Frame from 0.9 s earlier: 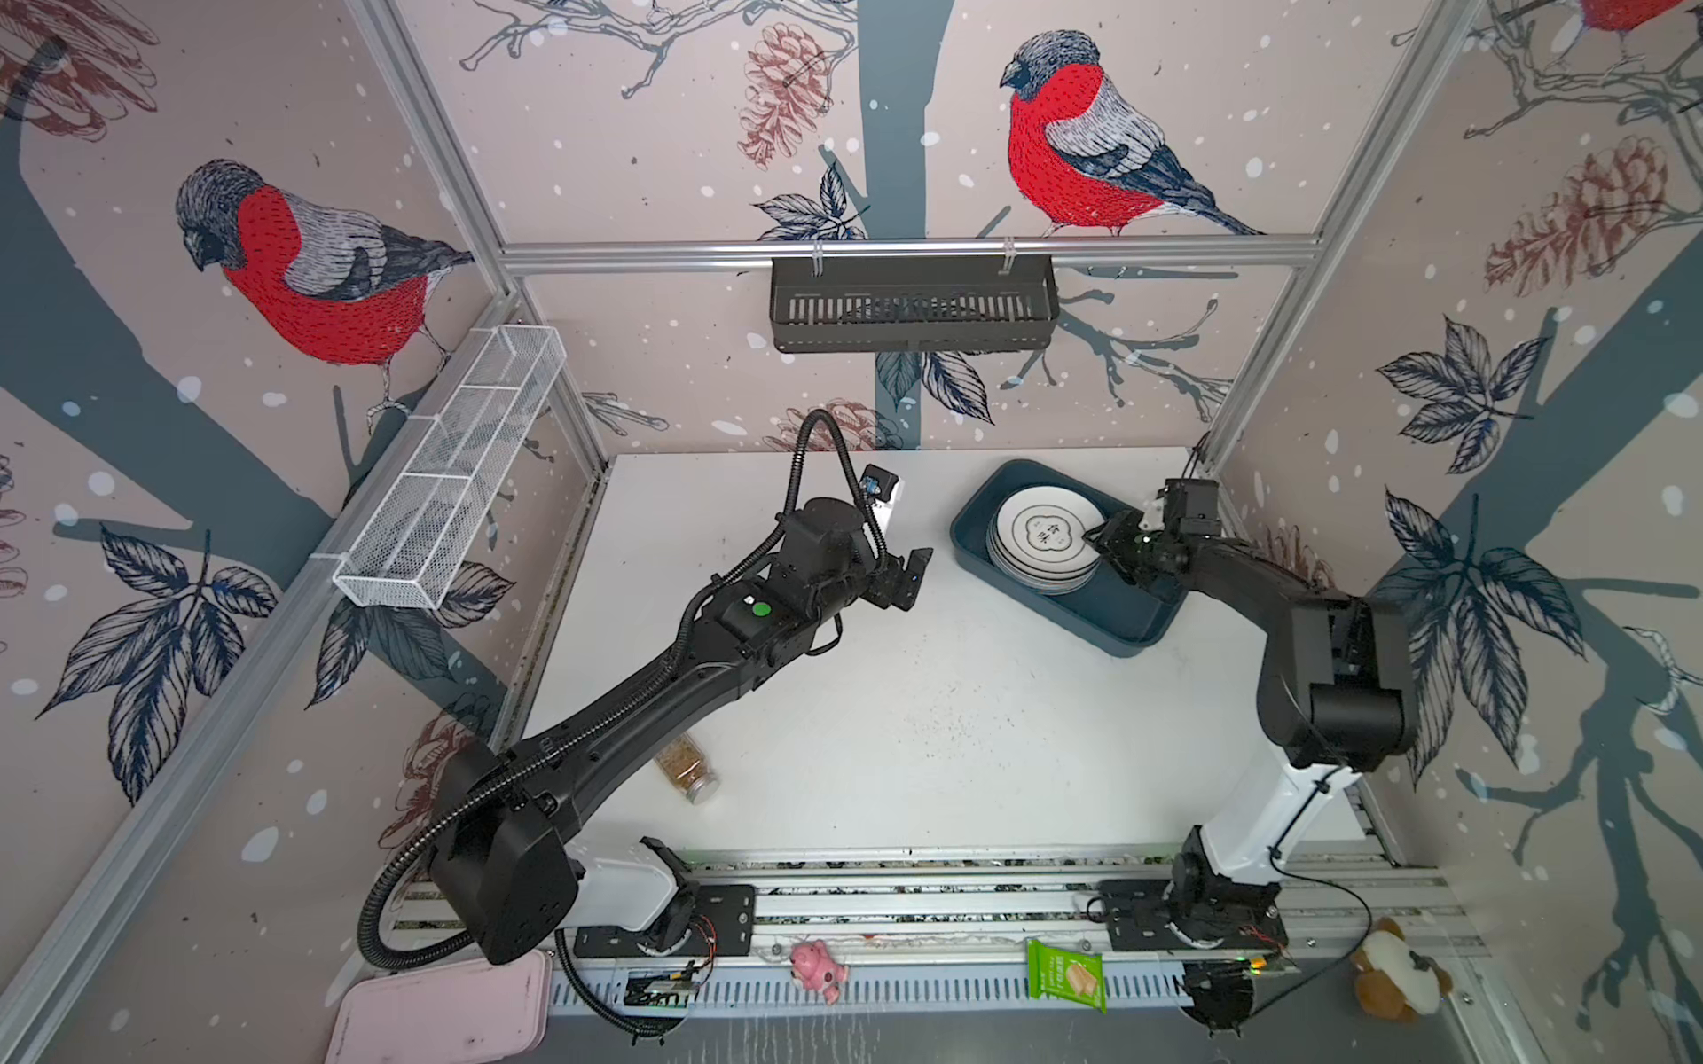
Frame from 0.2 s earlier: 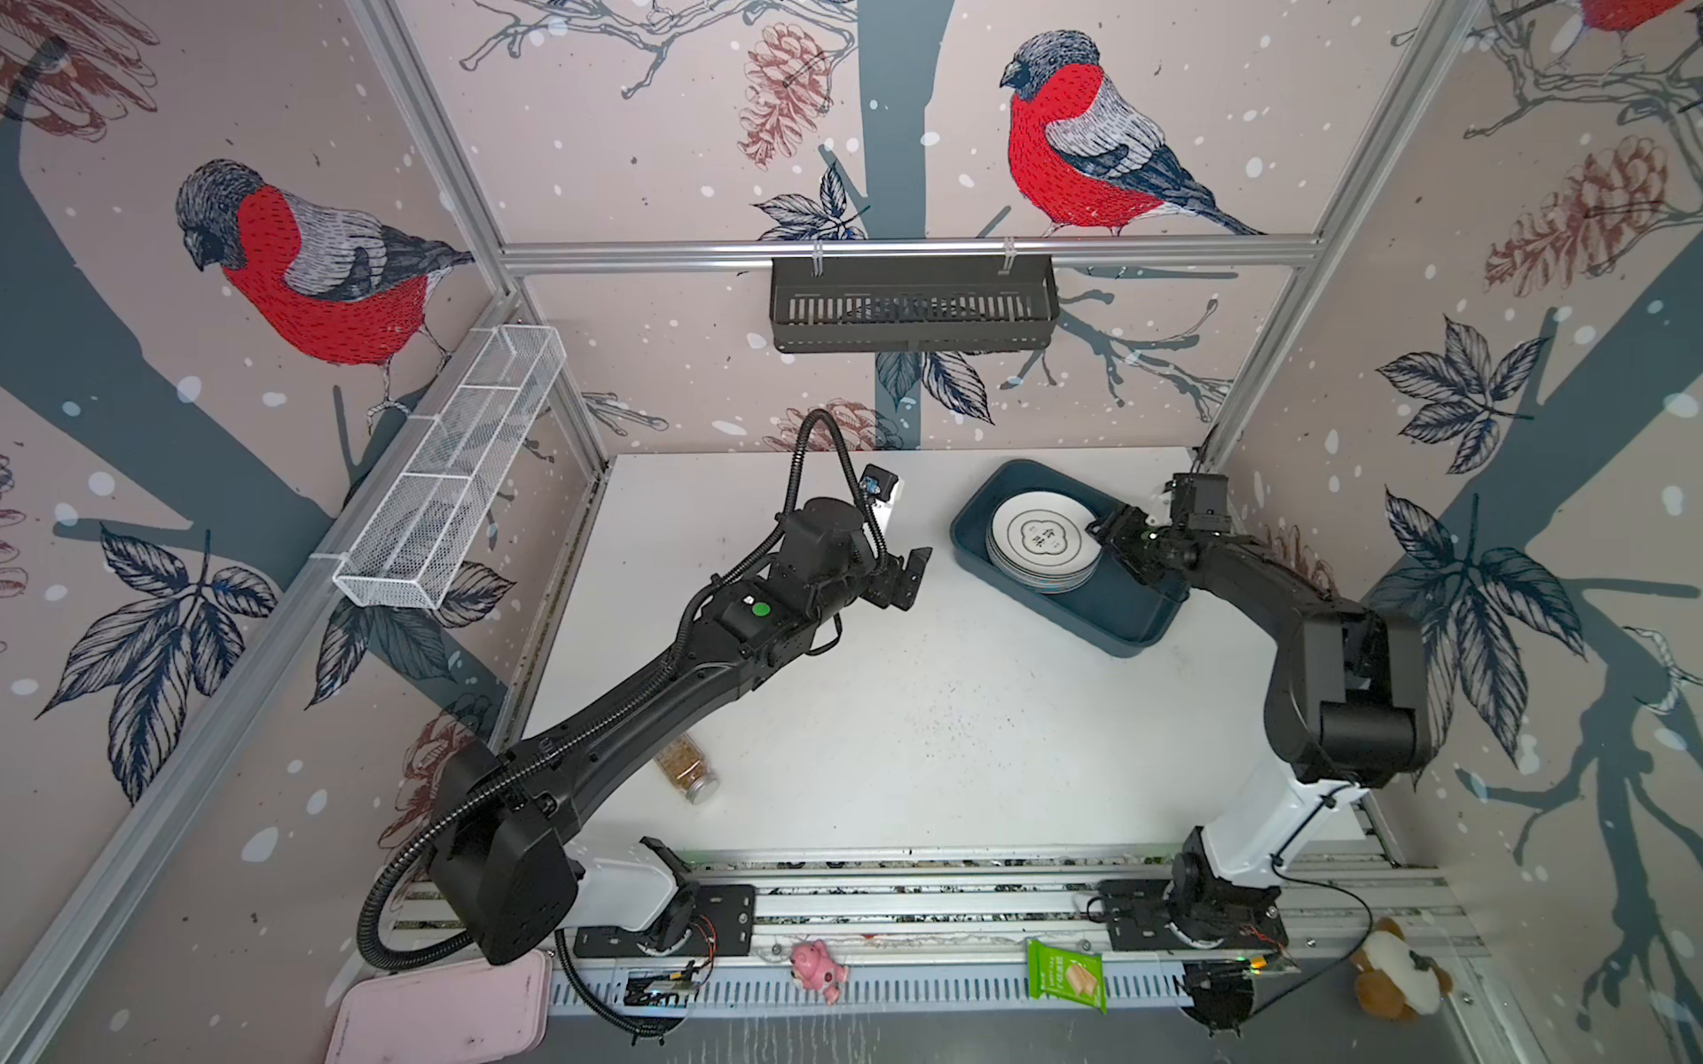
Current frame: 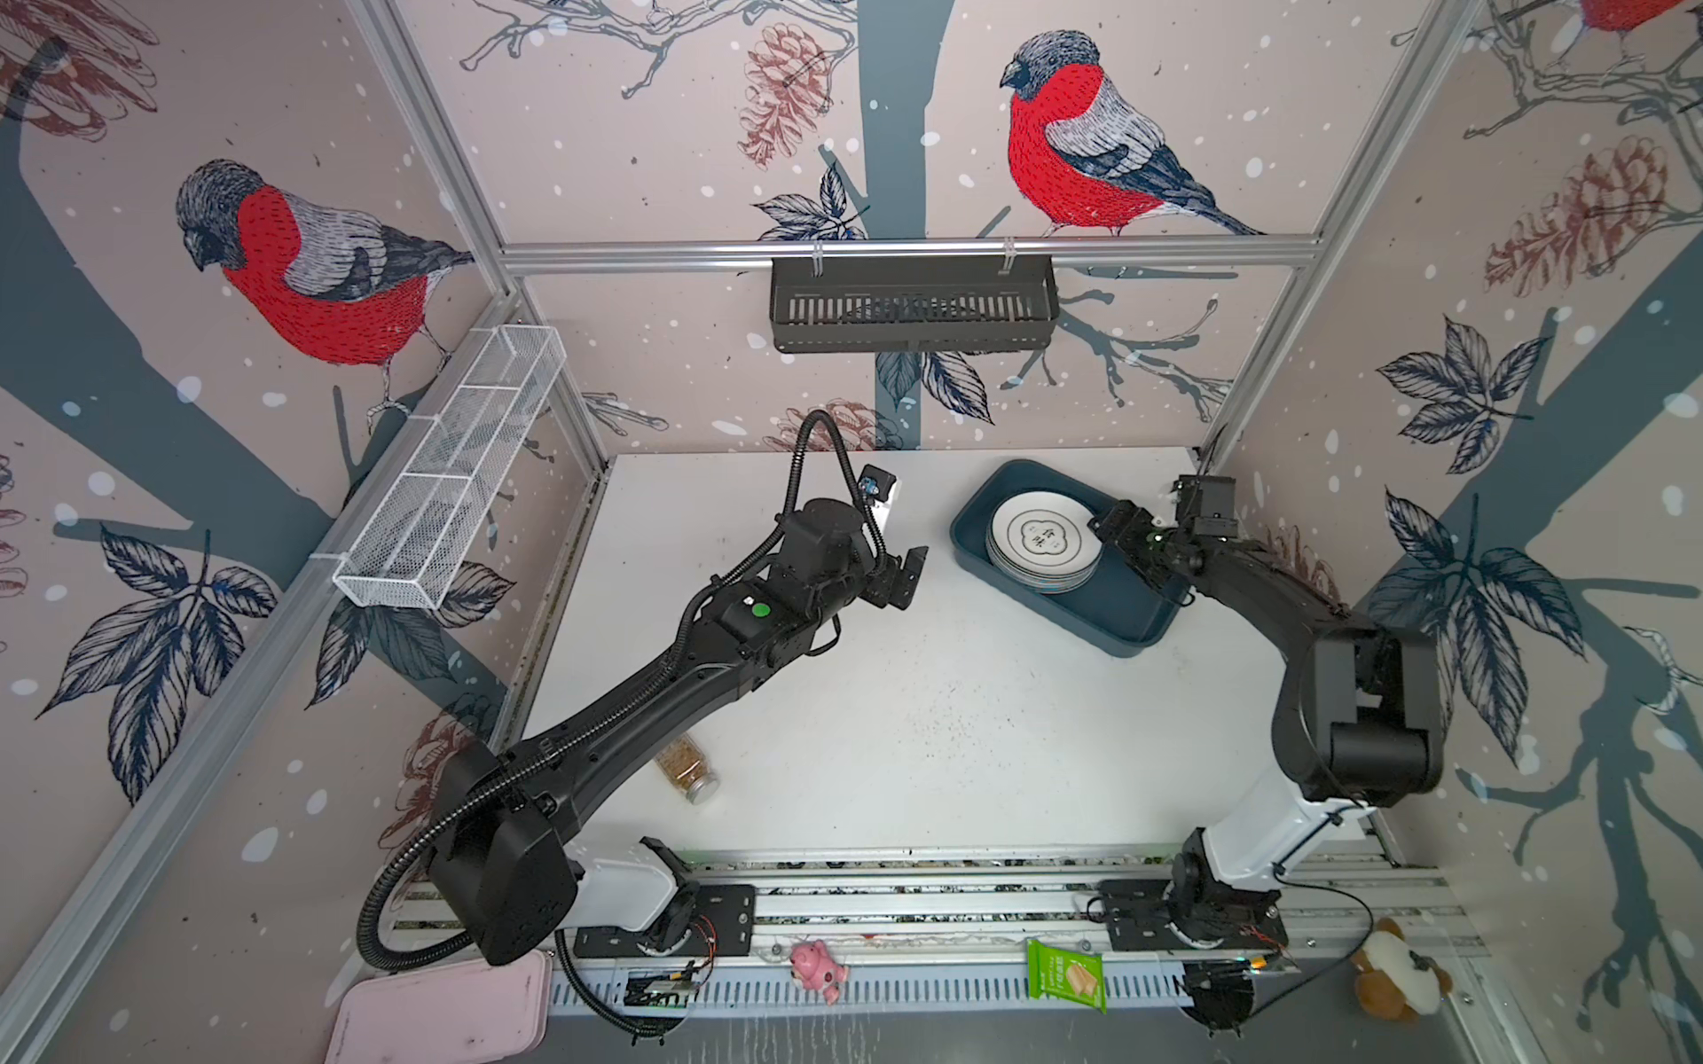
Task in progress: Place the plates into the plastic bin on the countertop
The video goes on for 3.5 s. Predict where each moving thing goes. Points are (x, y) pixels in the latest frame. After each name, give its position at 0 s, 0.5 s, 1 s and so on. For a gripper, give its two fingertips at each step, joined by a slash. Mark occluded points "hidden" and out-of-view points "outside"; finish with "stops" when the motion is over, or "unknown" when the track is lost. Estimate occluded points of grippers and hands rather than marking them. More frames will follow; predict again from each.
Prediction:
left gripper: (923, 548)/(884, 537) (886, 535)/(841, 529) (812, 554)/(755, 558) (739, 574)/(669, 587) (699, 593)/(624, 610) (708, 607)/(639, 621) (708, 598)/(641, 613) (708, 590)/(643, 605)
right gripper: (1096, 529)/(1120, 505) (1128, 543)/(1155, 516) (1141, 558)/(1189, 546) (1153, 573)/(1222, 575) (1158, 591)/(1238, 603) (1152, 608)/(1229, 621) (1148, 601)/(1225, 616) (1145, 595)/(1222, 610)

